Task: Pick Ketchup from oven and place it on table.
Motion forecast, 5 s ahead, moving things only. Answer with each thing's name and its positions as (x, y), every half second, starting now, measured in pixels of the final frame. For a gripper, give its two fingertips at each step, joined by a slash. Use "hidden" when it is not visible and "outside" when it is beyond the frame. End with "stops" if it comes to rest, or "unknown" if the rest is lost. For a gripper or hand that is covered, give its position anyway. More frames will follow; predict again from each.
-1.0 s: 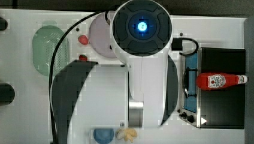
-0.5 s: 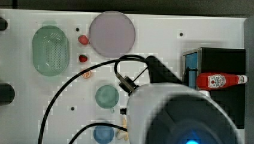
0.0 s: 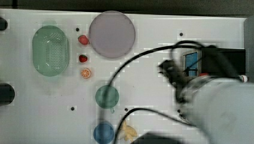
red ketchup bottle: (220, 81) (220, 81) (220, 81) (220, 81) (220, 81) (224, 82) (225, 75) hidden hidden hidden (135, 74)
gripper: (189, 98)/(169, 71) (219, 91)/(209, 68) (231, 88)/(227, 67) (227, 89)/(226, 68) (218, 90)/(217, 74) (226, 88)/(225, 73) (226, 83)/(219, 66) (188, 54)/(172, 42) (139, 66)/(124, 60) (135, 78)/(123, 72) (138, 85)/(127, 79)

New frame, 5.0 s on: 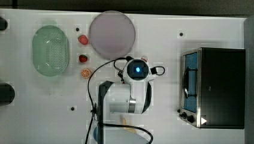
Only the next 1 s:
gripper: (138, 84)/(127, 78) (144, 87)/(129, 79) (147, 84)/(133, 72)

